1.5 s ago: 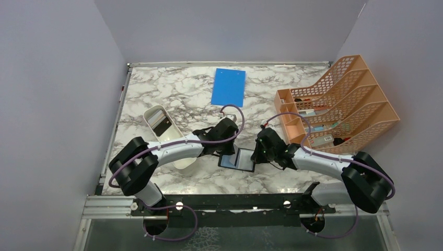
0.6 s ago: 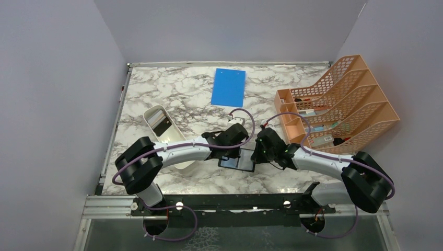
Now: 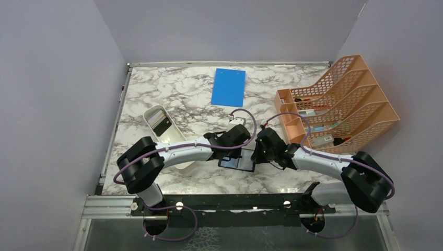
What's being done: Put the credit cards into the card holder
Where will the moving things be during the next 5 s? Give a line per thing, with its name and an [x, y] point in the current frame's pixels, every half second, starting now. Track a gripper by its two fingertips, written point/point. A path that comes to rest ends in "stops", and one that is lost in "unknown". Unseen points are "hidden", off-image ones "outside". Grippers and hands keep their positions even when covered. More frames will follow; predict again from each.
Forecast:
grey card with black stripe: [238, 157] [237, 157] [237, 157] [239, 158] [233, 152] [221, 141] [204, 133] [195, 131] [195, 133] [204, 140] [220, 148]
robot's left gripper: [238, 153]/[238, 153] [238, 153]/[238, 153] [234, 154]/[234, 154] [235, 155]/[235, 155] [239, 154]/[239, 154] [219, 137]/[219, 137] [204, 127]/[204, 127] [192, 129]/[192, 129] [192, 129]/[192, 129] [205, 138]/[205, 138] [220, 144]/[220, 144]
robot's right gripper: [253, 157]/[253, 157] [253, 157]/[253, 157] [253, 157]/[253, 157] [253, 157]/[253, 157] [252, 157]/[252, 157] [253, 149]/[255, 149] [232, 150]/[240, 151] [226, 156]/[237, 156] [230, 156]/[231, 155] [234, 157]/[234, 157] [236, 153]/[236, 153]

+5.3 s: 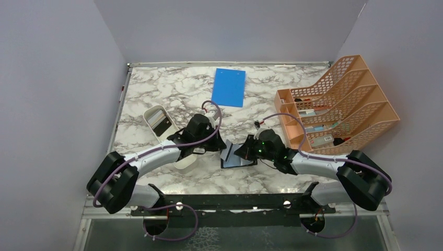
grey card with black stripe: [227, 150] [235, 155] [239, 161] [237, 157] stops
robot's left gripper: [226, 146]/[226, 146] [236, 148]/[236, 148] [241, 154]/[241, 154] [236, 152]/[236, 152] stops
robot's right gripper: [235, 152]/[235, 152] [239, 153]/[244, 153] [244, 154]/[247, 154] [247, 161]/[248, 161] [249, 160]/[250, 160] [252, 160]/[254, 160] [252, 160]/[254, 160] [252, 160]/[254, 160] [252, 159]/[254, 160] [256, 160]/[257, 160] [256, 160]/[257, 160]

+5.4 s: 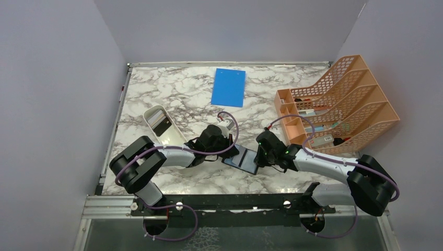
robot's left gripper: [239, 152]/[239, 152] [240, 152]/[240, 152] [238, 155]/[238, 155] [240, 153]/[240, 153] [241, 154]/[241, 154] [240, 154]/[242, 154] [242, 157]/[244, 157] [244, 157]/[246, 158] [243, 153]/[246, 153] [233, 145]/[236, 145] [229, 146]/[232, 146]

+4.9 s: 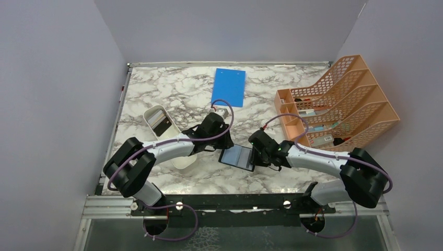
robot's left gripper: [230, 144]/[233, 145] [228, 148]/[232, 149] [213, 128]/[217, 128] [183, 130]/[188, 130] [184, 131]/[189, 131] [197, 139]/[201, 139] [205, 141]/[209, 141] [216, 147]/[217, 147] [227, 146]/[228, 146] [231, 147]/[232, 147] [248, 148]/[249, 148]
robot's right gripper: [251, 161]/[255, 162] [256, 152]/[260, 153] [238, 148]/[246, 148] [227, 156]/[237, 154] [229, 154]/[232, 153] [228, 154]/[231, 153] [229, 153]/[230, 153] [232, 154]/[233, 154] [233, 152]/[234, 152] [233, 152]/[235, 152] [244, 143]/[250, 144]

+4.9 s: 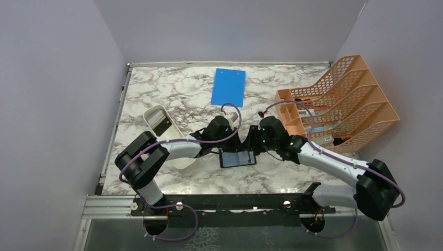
robot's left gripper: [244, 149]/[244, 149] [248, 148]/[248, 148] [222, 124]/[225, 125] [181, 112]/[187, 115] [158, 113]/[167, 118] [159, 120]/[168, 126] [161, 120]/[169, 127] [160, 119]/[168, 126] [156, 116]/[165, 125] stops
robot's right gripper: [242, 145]/[248, 145] [245, 151]/[246, 151] [242, 154]/[244, 154] [243, 150]/[248, 150] [247, 146]/[253, 145] [249, 145]/[255, 145] [249, 145]/[255, 144] [249, 145]/[255, 144] [249, 145]/[255, 145] [235, 147]/[242, 147] [211, 145]/[219, 146]

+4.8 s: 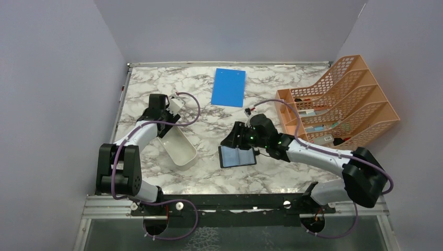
black credit card: hidden hidden hidden hidden hidden hidden hidden [174, 94] [191, 104] [219, 132] [236, 152]
robot's left gripper: [153, 114]/[164, 124] [152, 115]/[164, 124] [152, 115]/[161, 122] [152, 115]/[158, 120] [156, 116]/[160, 120] [161, 117]/[162, 118] [164, 116]/[164, 116] [167, 97]/[167, 97] [185, 99]/[185, 99] [212, 127]/[212, 127] [233, 146]/[233, 146]
robot's right gripper: [221, 143]/[229, 144] [198, 145]/[206, 145] [191, 148]/[197, 148] [194, 145]/[195, 145] [203, 144]/[204, 144] [204, 146]/[205, 146] [204, 146]/[205, 146] [202, 148]/[205, 148] [218, 147]/[225, 145] [247, 150]/[253, 149] [252, 147]/[256, 147]

